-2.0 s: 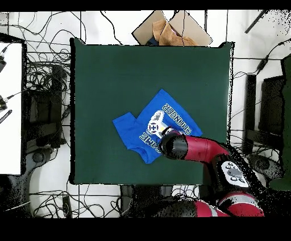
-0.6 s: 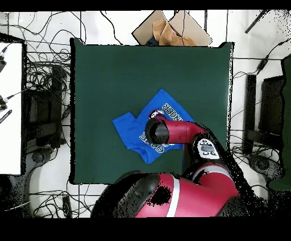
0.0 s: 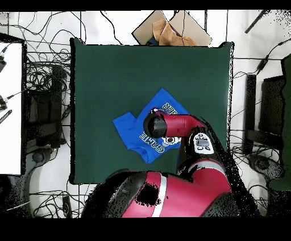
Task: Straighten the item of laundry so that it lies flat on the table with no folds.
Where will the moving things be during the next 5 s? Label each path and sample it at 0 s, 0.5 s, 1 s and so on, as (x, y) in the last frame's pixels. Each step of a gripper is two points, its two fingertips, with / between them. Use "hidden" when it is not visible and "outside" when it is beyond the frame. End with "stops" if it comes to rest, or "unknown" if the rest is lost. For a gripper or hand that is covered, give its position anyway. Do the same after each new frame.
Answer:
blue printed T-shirt: (158, 127) (158, 127) (158, 127) (158, 127) (158, 127) (160, 124) (163, 110) (164, 106) (163, 107) (161, 113) (161, 112)
gripper: (158, 113)/(164, 118) (159, 112)/(165, 117) (159, 112)/(165, 116) (159, 111)/(165, 116) (159, 111)/(166, 115) (161, 107)/(168, 110) (168, 84)/(175, 86) (170, 79)/(177, 83) (165, 94)/(170, 100) (158, 106)/(162, 112) (158, 105)/(163, 110)

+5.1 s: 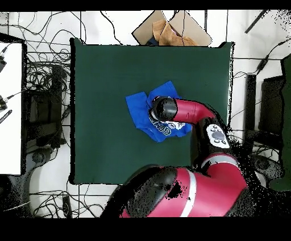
blue printed T-shirt: (161, 112) (161, 110) (161, 109) (161, 109) stops
gripper: (158, 104)/(163, 110) (159, 97)/(165, 101) (165, 94)/(170, 99) (177, 102)/(183, 108) (174, 104)/(179, 110) (166, 111)/(172, 117) (166, 123)/(172, 128) (165, 125)/(170, 131) (156, 118)/(161, 123) (146, 110)/(152, 115) (146, 108)/(153, 113)

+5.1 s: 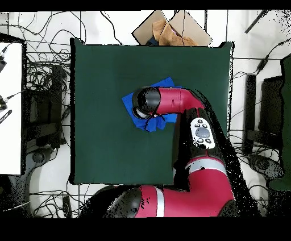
gripper: (148, 107)/(154, 112) (164, 105)/(170, 111) (178, 112)/(184, 118) (177, 113)/(183, 119) (173, 104)/(178, 110) (164, 97)/(170, 103) (151, 98)/(151, 98) (133, 99)/(133, 99) (135, 99)/(135, 99) (137, 97)/(137, 97) (136, 100)/(136, 100)

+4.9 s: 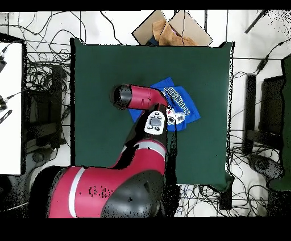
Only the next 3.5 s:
blue printed T-shirt: (161, 108) (162, 108) (162, 109) (161, 109) (160, 108) (158, 108) (154, 107) (148, 107)
gripper: (136, 99)/(136, 99) (134, 106)/(134, 106) (133, 107)/(133, 107) (131, 109)/(131, 109) (128, 107)/(128, 107) (125, 106)/(125, 106) (110, 103)/(110, 103) (89, 108)/(89, 108)

